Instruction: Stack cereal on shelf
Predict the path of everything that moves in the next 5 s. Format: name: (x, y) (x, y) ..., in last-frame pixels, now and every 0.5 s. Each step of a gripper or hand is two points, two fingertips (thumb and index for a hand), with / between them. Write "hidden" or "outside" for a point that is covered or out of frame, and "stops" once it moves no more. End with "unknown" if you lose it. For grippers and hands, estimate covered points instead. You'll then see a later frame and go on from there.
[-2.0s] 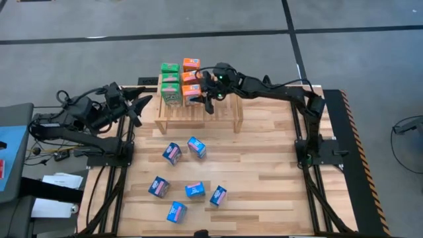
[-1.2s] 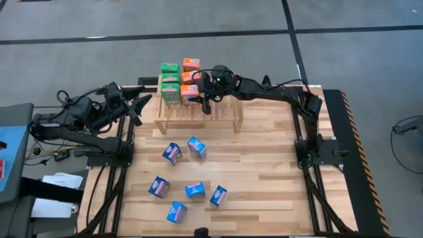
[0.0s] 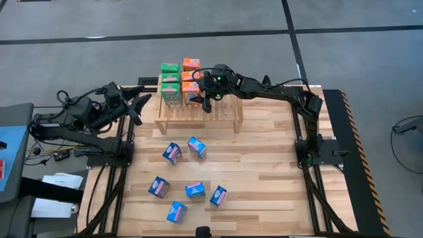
robot's left gripper: (144, 86)/(151, 94) (144, 86)/(151, 94) (144, 86)/(151, 94) (145, 87)/(151, 95) (166, 119)/(170, 128) (158, 127)/(160, 136) (153, 127)/(153, 136) (150, 126)/(150, 136) stops
robot's right gripper: (189, 100)/(190, 90) (193, 100)/(194, 91) (198, 100)/(199, 91) (220, 101)/(221, 91) (244, 122)/(244, 113) (243, 150)/(246, 141) (220, 174)/(223, 165) (207, 167)/(210, 157) (201, 158)/(205, 144) (199, 150)/(204, 136) (198, 149)/(204, 135)

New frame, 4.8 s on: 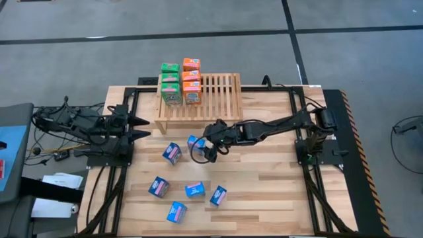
light blue cereal box: (197, 146) (196, 147) (195, 147) (196, 145) (196, 145) (196, 144) (201, 135) (223, 92) (225, 64) (211, 68) (211, 71)
robot's left gripper: (150, 123)/(151, 133) (150, 123)/(151, 133) (150, 121)/(151, 131) (149, 121)/(151, 130) (149, 119)/(151, 129) (148, 119)/(151, 128) (148, 118)/(151, 127) (147, 114)/(151, 122) (142, 104)/(148, 112) (140, 101)/(146, 107) (138, 99)/(145, 105)
robot's right gripper: (199, 149)/(205, 135) (199, 147)/(205, 134) (199, 152)/(204, 138) (195, 153)/(201, 140) (196, 149)/(200, 139) (196, 147)/(200, 140) (197, 144)/(200, 136) (226, 91)/(230, 83) (226, 68)/(227, 61) (213, 69)/(213, 63) (213, 73)/(213, 67)

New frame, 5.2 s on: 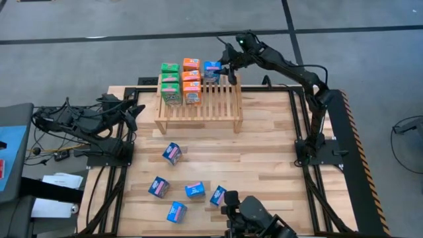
robot's left gripper: (138, 99)/(145, 105) (138, 98)/(144, 104) (137, 98)/(144, 103) (137, 97)/(144, 103) (137, 97)/(144, 103) (140, 101)/(146, 107) (147, 118)/(151, 126) (149, 126)/(150, 135) (149, 129)/(149, 139) stops
robot's right gripper: (213, 73)/(213, 66) (212, 74)/(212, 68) (212, 75)/(212, 67) (212, 70)/(213, 60) (219, 72)/(220, 62) (235, 99)/(234, 90) (233, 149)/(229, 138) (228, 182)/(225, 169) (205, 195)/(199, 179) (197, 202)/(193, 185) (196, 200)/(192, 183)

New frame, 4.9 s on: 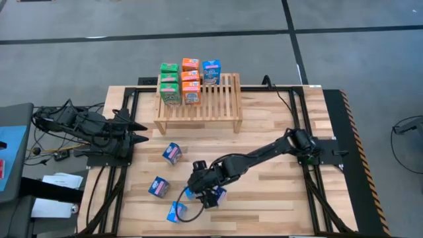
light blue cereal box: (194, 191) (194, 191) (194, 190) (198, 178) (209, 119) (214, 93) (212, 81) stops
robot's left gripper: (148, 129)/(149, 139) (148, 128)/(149, 137) (148, 126)/(149, 135) (148, 125)/(149, 134) (147, 123)/(150, 132) (146, 118)/(150, 127) (145, 113)/(149, 122) stops
robot's right gripper: (196, 199)/(193, 183) (198, 197)/(195, 184) (198, 194)/(195, 183) (198, 188)/(196, 180) (211, 123)/(211, 115) (223, 84)/(224, 77) (214, 83)/(214, 75) (215, 86)/(215, 78) (215, 86)/(214, 76) (218, 87)/(217, 76) (221, 85)/(221, 73)

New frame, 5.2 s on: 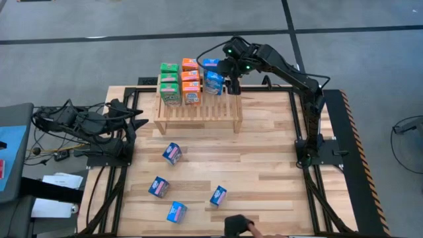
human hand: (244, 237)/(249, 224) (242, 237)/(247, 224) outside outside outside outside (250, 237)/(254, 233) outside outside outside outside
robot's left gripper: (144, 111)/(149, 120) (144, 111)/(149, 120) (144, 112)/(149, 121) (144, 112)/(149, 121) (142, 108)/(148, 117) (141, 107)/(148, 116) (141, 107)/(147, 116) (146, 119)/(150, 129) (147, 175)/(146, 185) (144, 196)/(142, 208) (144, 198)/(144, 210)
robot's right gripper: (222, 85)/(222, 73) (222, 85)/(222, 73) (226, 83)/(226, 68) (230, 87)/(230, 86) (227, 85)/(227, 84) (222, 87)/(222, 86) (221, 81)/(221, 80) (226, 88)/(227, 85) (219, 132)/(219, 121) (195, 170)/(193, 158) (181, 211)/(172, 197)

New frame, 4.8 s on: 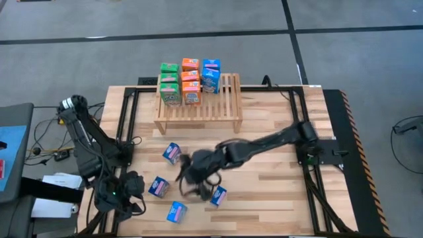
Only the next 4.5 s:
robot's left gripper: (143, 200)/(141, 212) (147, 196)/(148, 207) (148, 194)/(149, 205) (149, 189)/(150, 201) (151, 186)/(152, 197) (152, 184)/(153, 196) (152, 183)/(154, 194) stops
robot's right gripper: (183, 196)/(176, 182) (184, 225)/(172, 211) (181, 217)/(169, 203) (177, 213)/(166, 200) (178, 216)/(168, 204) (178, 218)/(167, 205) (175, 220)/(164, 207) (177, 221)/(167, 208) (178, 222)/(167, 210) (179, 224)/(168, 211)

